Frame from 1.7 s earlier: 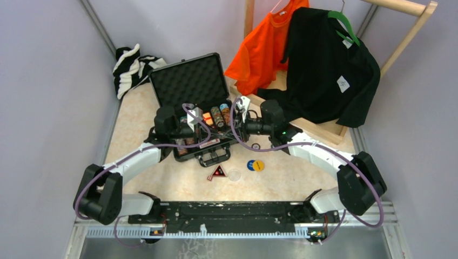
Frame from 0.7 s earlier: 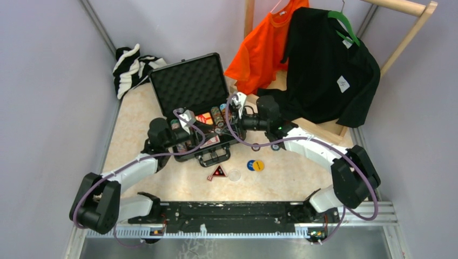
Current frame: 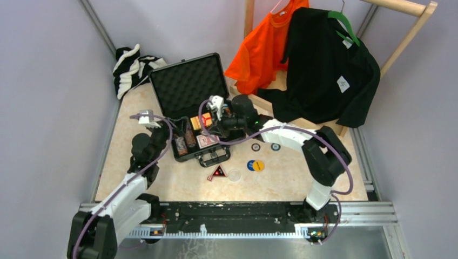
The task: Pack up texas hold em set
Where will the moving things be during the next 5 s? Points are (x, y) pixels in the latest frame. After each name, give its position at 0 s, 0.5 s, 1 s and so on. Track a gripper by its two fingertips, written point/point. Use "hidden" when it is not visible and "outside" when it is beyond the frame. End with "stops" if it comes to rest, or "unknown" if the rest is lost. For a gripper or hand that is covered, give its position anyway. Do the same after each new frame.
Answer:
robot's left gripper: (171, 118)/(186, 116) (161, 130)/(175, 122) (162, 131)/(177, 123) (162, 131)/(178, 124) (164, 132)/(180, 125) (166, 131)/(181, 125) (167, 131)/(182, 126) (168, 131)/(183, 126) (180, 130)/(195, 125) (186, 121)/(205, 120) (191, 128)/(209, 125)
robot's right gripper: (206, 132)/(206, 131) (194, 144)/(194, 143) (193, 148)/(193, 147) (193, 149)/(194, 148) (193, 147)/(193, 145) (194, 148)/(195, 145) (194, 147)/(195, 144) (197, 132)/(198, 128) (226, 115)/(239, 107) (253, 137)/(268, 134) (248, 148)/(260, 145)

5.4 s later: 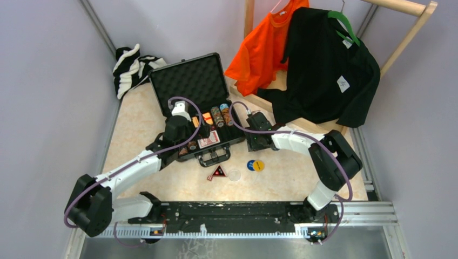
robot's left gripper: (191, 128)/(209, 125) (191, 128)/(209, 125) (192, 129)/(209, 126) (192, 129)/(210, 126) (195, 131)/(212, 128) (196, 131)/(212, 128) (201, 133)/(218, 131) (223, 137)/(235, 134) (231, 139)/(239, 134) (236, 139)/(243, 132) (241, 144)/(247, 137)
robot's right gripper: (250, 148)/(259, 146) (251, 148)/(260, 146) (250, 148)/(261, 145) (248, 147)/(259, 144) (248, 148)/(257, 145) (250, 148)/(257, 146) (252, 148)/(259, 146) (252, 148)/(259, 145) (250, 144)/(257, 142) (248, 144)/(254, 141) (245, 144)/(251, 140)

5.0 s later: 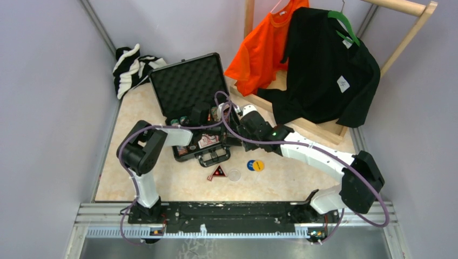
brown poker chip: hidden hidden hidden (295, 127) (304, 148) (306, 154) (306, 154) (306, 154) (306, 154) (306, 154) hidden
robot's right gripper: (245, 144)/(251, 140) (244, 144)/(251, 141) (244, 144)/(251, 141) (244, 144)/(250, 141) (256, 136)/(270, 133) (267, 146)/(282, 145) (269, 148)/(284, 147) (272, 146)/(283, 146) (273, 145)/(281, 145) (273, 147)/(280, 147) (263, 144)/(270, 143)

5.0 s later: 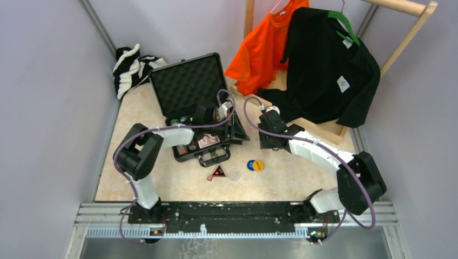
blue-green poker chip: hidden hidden hidden hidden hidden (239, 135) (228, 128) (220, 124) stops
robot's left gripper: (242, 143)/(250, 139) (246, 145)/(251, 140) (251, 144)/(252, 141) (252, 145)/(253, 145) (252, 145)/(252, 145) (237, 129)/(237, 129) (221, 118)/(221, 118) (222, 123)/(222, 123) stops
robot's right gripper: (262, 144)/(270, 143) (250, 147)/(258, 145) (248, 147)/(255, 144) (247, 147)/(254, 144) (245, 146)/(254, 142) (249, 140)/(258, 135) (245, 144)/(254, 140) stops

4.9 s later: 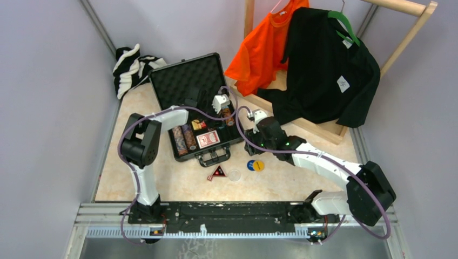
robot's left gripper: (223, 125)/(223, 125) (222, 126)/(225, 130) (222, 125)/(225, 129) (220, 122)/(223, 126) (211, 111)/(216, 115) (204, 103)/(209, 107) (193, 88)/(212, 92) (190, 117)/(208, 117) (194, 117)/(211, 118) stops
robot's right gripper: (245, 147)/(254, 144) (245, 147)/(253, 143) (245, 148)/(253, 144) (244, 148)/(252, 144) (244, 149)/(252, 145) (245, 150)/(253, 146) (265, 135)/(278, 135) (272, 141)/(286, 142) (272, 145)/(285, 146) (271, 146)/(284, 146) (270, 146)/(281, 146)

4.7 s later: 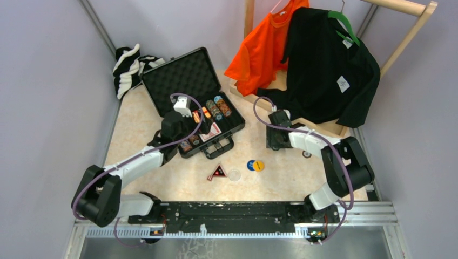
robot's left gripper: (195, 119)/(212, 120) (195, 119)/(212, 120) (195, 119)/(212, 120) (198, 120)/(215, 121) (203, 121)/(219, 122) (204, 122)/(220, 123) (205, 122)/(220, 123) (208, 122)/(223, 124) stops

